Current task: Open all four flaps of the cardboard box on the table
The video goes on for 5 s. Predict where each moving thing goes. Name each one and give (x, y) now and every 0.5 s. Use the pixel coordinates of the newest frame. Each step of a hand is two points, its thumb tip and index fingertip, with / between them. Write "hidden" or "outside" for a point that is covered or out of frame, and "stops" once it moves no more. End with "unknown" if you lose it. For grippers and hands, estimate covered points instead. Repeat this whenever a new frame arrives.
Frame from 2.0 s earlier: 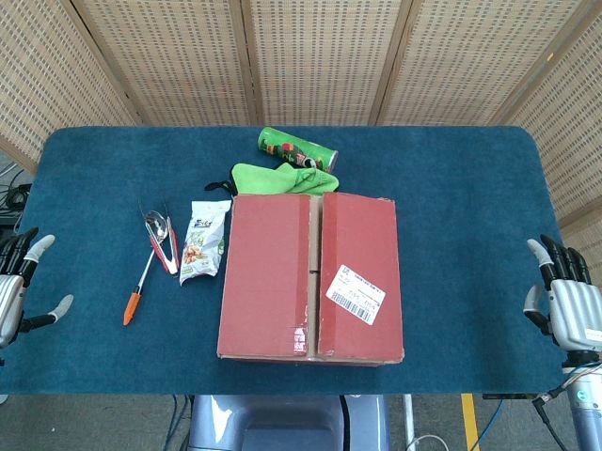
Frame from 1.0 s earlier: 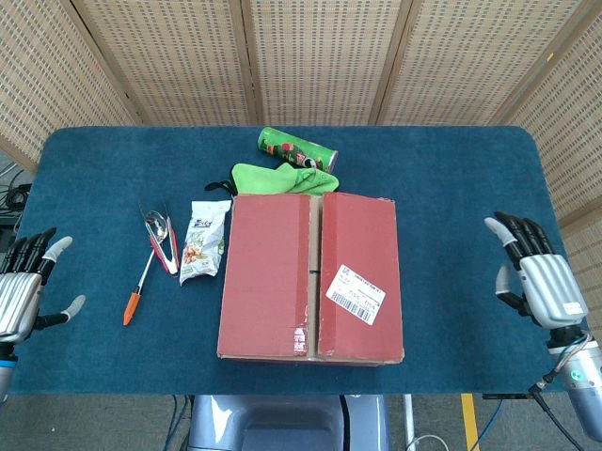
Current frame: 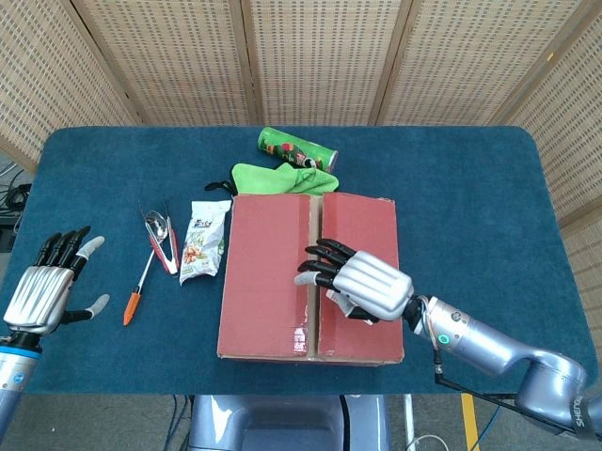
left robot hand: (106, 297)/(102, 239) (107, 296)/(103, 239) (107, 297)/(103, 240) (109, 297)/(104, 240) (110, 296)/(106, 239) (109, 295)/(105, 238) (107, 295)/(102, 238) (113, 296)/(112, 236) (133, 299)/(141, 232) (176, 307)/(199, 242) (238, 310)/(261, 262)
right robot hand: (330, 294)/(296, 280) (329, 296)/(297, 287) (331, 292)/(314, 288) (351, 279)/(329, 277) (388, 251)/(362, 245) (423, 234)/(395, 227) (453, 229)/(426, 222) (473, 233)/(446, 221) (490, 241)/(462, 215) (499, 265)/(475, 234) (506, 281)/(485, 248)

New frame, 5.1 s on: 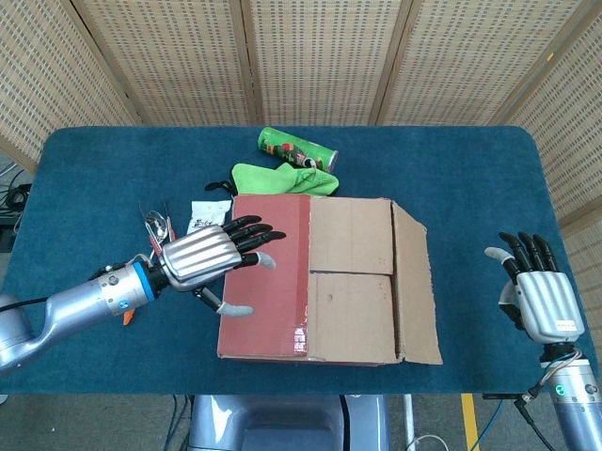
left robot hand: (251, 310)/(274, 267) (300, 307)/(314, 272) (318, 308)/(328, 274) (316, 308)/(319, 276) (309, 303)/(308, 270) (297, 295)/(294, 260) (268, 284)/(265, 248) (227, 277)/(224, 241) (182, 280)/(178, 246) (189, 277)/(195, 234) (215, 273)/(241, 210)
right robot hand: (508, 284)/(486, 251) (521, 286)/(498, 252) (531, 288)/(508, 254) (535, 289)/(512, 256) (534, 288)/(512, 256) (530, 286)/(508, 253) (523, 284)/(501, 251) (519, 281)/(496, 249) (513, 280)/(490, 248) (515, 282)/(491, 250) (516, 284)/(494, 252)

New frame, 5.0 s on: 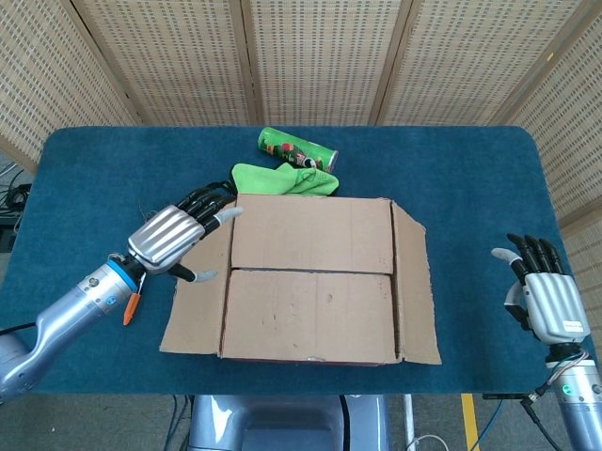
left robot hand: (215, 273)/(241, 210) (244, 273)/(270, 215) (250, 272)/(275, 215) (253, 269)/(276, 212) (247, 254)/(268, 189) (239, 225)/(255, 153) (248, 183)/(252, 112) (259, 170)/(260, 99) (252, 172)/(255, 99) (256, 208)/(254, 170) (259, 245)/(248, 225)
right robot hand: (516, 284)/(494, 252) (521, 284)/(499, 253) (527, 286)/(504, 254) (530, 286)/(508, 254) (532, 287)/(510, 254) (534, 287)/(512, 254) (540, 288)/(518, 255) (545, 289)/(524, 256) (540, 288)/(518, 256) stops

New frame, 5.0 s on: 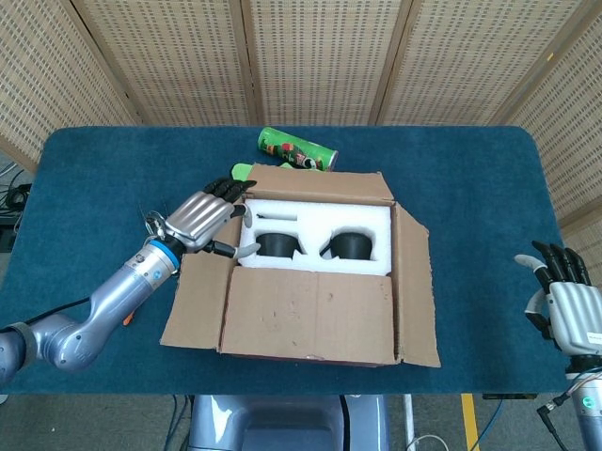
left robot hand: (259, 245)/(248, 225) (272, 275)/(263, 252) (277, 289)/(269, 265) (279, 291)/(271, 267) (274, 292)/(271, 268) (262, 297)/(267, 279) (247, 305)/(262, 296) (223, 327)/(248, 326) (217, 352)/(242, 352) (216, 376)/(239, 376) (219, 367)/(237, 364)
right robot hand: (539, 290)/(516, 257) (543, 293)/(520, 260) (547, 295)/(526, 262) (547, 295)/(526, 262) (543, 293)/(520, 261) (537, 292)/(514, 260) (532, 291)/(509, 259) (527, 291)/(505, 259) (527, 292)/(504, 260) (528, 293)/(505, 261) (531, 293)/(509, 261)

